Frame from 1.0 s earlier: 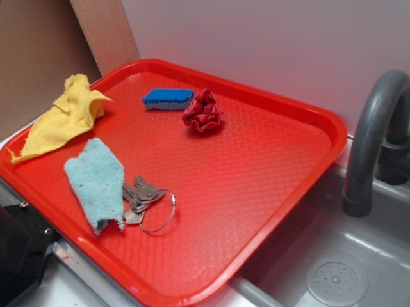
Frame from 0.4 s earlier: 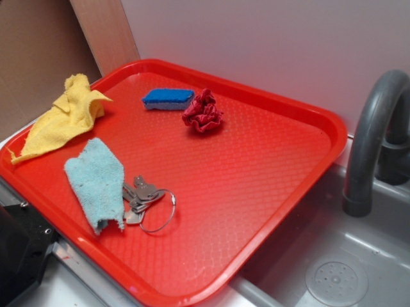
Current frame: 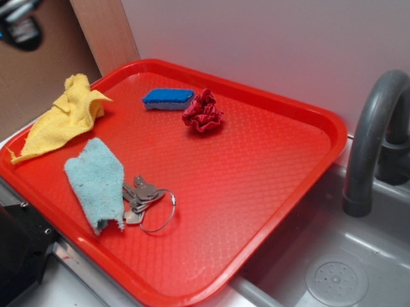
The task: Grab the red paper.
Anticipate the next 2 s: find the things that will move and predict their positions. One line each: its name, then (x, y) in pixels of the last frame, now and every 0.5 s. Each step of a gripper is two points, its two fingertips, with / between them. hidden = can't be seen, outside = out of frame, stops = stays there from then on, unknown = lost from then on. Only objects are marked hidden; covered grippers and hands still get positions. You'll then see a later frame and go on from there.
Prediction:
crumpled red paper: (203, 113) (203, 113) (204, 114) (206, 116) (171, 107)
robot's right gripper: outside/(25, 23) (110, 12)/(146, 8) (179, 61)/(213, 65) (195, 94)/(224, 102) (171, 77)/(195, 84)

